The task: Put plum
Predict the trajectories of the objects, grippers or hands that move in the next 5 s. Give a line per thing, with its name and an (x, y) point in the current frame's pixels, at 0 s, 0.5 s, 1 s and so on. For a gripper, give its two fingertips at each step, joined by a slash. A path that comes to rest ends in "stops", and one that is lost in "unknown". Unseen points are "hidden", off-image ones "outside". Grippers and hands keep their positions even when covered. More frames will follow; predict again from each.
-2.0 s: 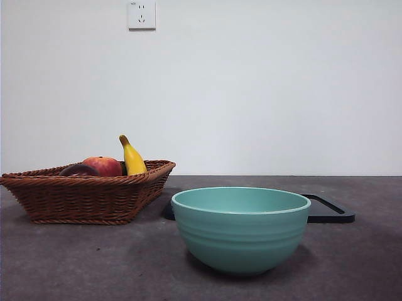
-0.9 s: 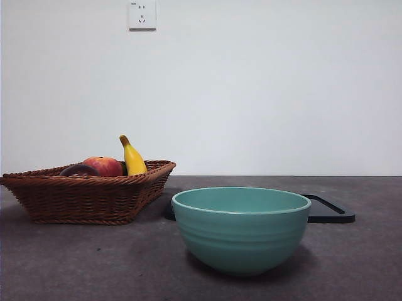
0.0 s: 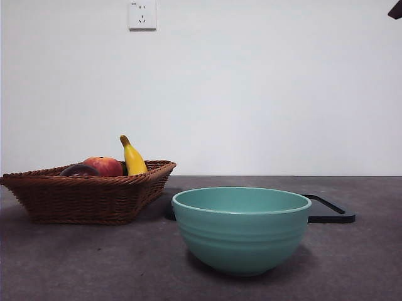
dark red plum: (80, 186) (80, 186) (80, 186) (80, 186) (90, 169) (151, 70) (238, 160) (242, 222) stops
left gripper: outside (20, 43)/(58, 1) (54, 96)/(100, 73) (60, 175)/(104, 172) (74, 170)/(110, 167) (130, 80)/(168, 59) (211, 164)/(261, 150) (215, 222)/(259, 226) (208, 198)/(259, 198) (171, 53)/(212, 26) (80, 51)/(115, 1)
right gripper: (390, 16)/(401, 39) (390, 19)/(401, 41) (389, 18)/(401, 41) (389, 18)/(401, 41) (389, 18)/(401, 41) (389, 18)/(401, 41) (394, 23)/(401, 48) stops

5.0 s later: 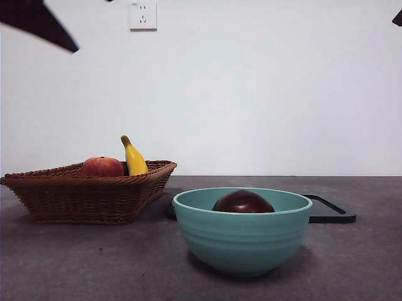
dark red plum: (242, 224) (242, 224) (242, 224) (242, 224) (242, 224) (243, 224) (244, 222) (228, 172) (243, 129) (252, 161) (252, 182)
teal bowl: (241, 230) (241, 230) (241, 230) (241, 230) (241, 230) (242, 231) (243, 229) (226, 179) (242, 135) (251, 165) (252, 186)
left gripper: (77, 51)/(111, 0) (63, 87)/(92, 7) (63, 87)/(92, 7) (63, 87)/(92, 7) (63, 87)/(92, 7) (63, 87)/(92, 7) (64, 86)/(93, 6) (67, 85)/(96, 6) stops
right gripper: (394, 23)/(401, 48) (394, 25)/(401, 56) (341, 49)/(380, 91) (285, 129)/(326, 152) (267, 187)/(302, 194) (272, 213)/(294, 210) (278, 212)/(286, 210) (263, 165)/(270, 164) (273, 127)/(280, 126) (280, 158)/(285, 157) (280, 179)/(285, 178)

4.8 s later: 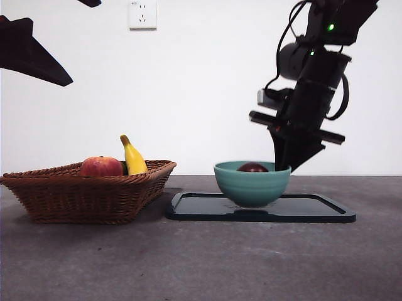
left gripper: (70, 83)/(99, 5) (70, 83)/(98, 5) (70, 83)/(99, 5) (70, 83)/(99, 5) (70, 83)/(99, 5) (70, 83)/(99, 5) (70, 83)/(99, 5) (72, 82)/(100, 5) (114, 55)/(147, 1) (187, 62)/(226, 23) (229, 117)/(271, 96)
right gripper: (280, 176)/(285, 176) (279, 182)/(285, 181) (271, 143)/(287, 147) (290, 40)/(307, 47) (334, 0)/(351, 5) (370, 20)/(388, 42) (379, 28)/(394, 52) stops

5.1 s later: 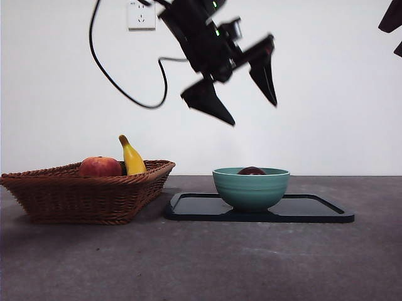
dark red plum: (252, 184) (253, 184) (253, 173) (251, 118) (150, 0) (106, 50) (88, 152) (90, 179) (92, 184) stops
left gripper: (234, 125)/(276, 105) (240, 173)/(283, 167) (237, 173)/(276, 171) (237, 115)/(271, 113) (133, 0)/(168, 0) (89, 46)/(128, 45) (73, 145)/(111, 146) (78, 174)/(113, 175) (72, 129)/(111, 122) (54, 39)/(90, 0) (42, 44)/(76, 0)
right gripper: (382, 30)/(396, 54) (384, 31)/(398, 55) (384, 31)/(399, 55) (384, 32)/(399, 55) (384, 32)/(398, 56) (384, 32)/(398, 56) (381, 31)/(395, 54) (380, 30)/(394, 53) (379, 29)/(393, 53) (371, 27)/(387, 51) (350, 38)/(375, 61)

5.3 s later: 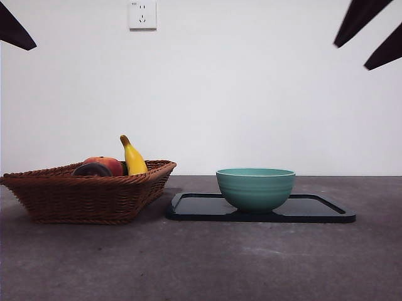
teal bowl: (256, 190) (256, 190) (256, 190) (257, 172) (268, 102) (267, 117) (257, 198) (252, 230) stops
right gripper: (336, 46)/(367, 68) (292, 110)/(320, 122) (274, 166)/(300, 174) (281, 162)/(293, 165) (300, 94)/(307, 96) (301, 104)/(309, 105) (289, 179)/(298, 180) (277, 210)/(299, 210) (277, 133)/(306, 139) (298, 21)/(324, 31) (319, 0)/(343, 16)

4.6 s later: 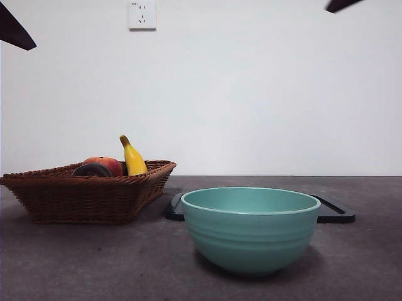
left gripper: (33, 48)/(66, 0) (33, 48)/(64, 0) (39, 23)/(45, 16) (39, 8)/(43, 4) outside outside outside outside outside outside outside
right gripper: (304, 0)/(329, 10) (323, 0)/(347, 18) (333, 0)/(339, 2) (331, 0)/(335, 1) stops

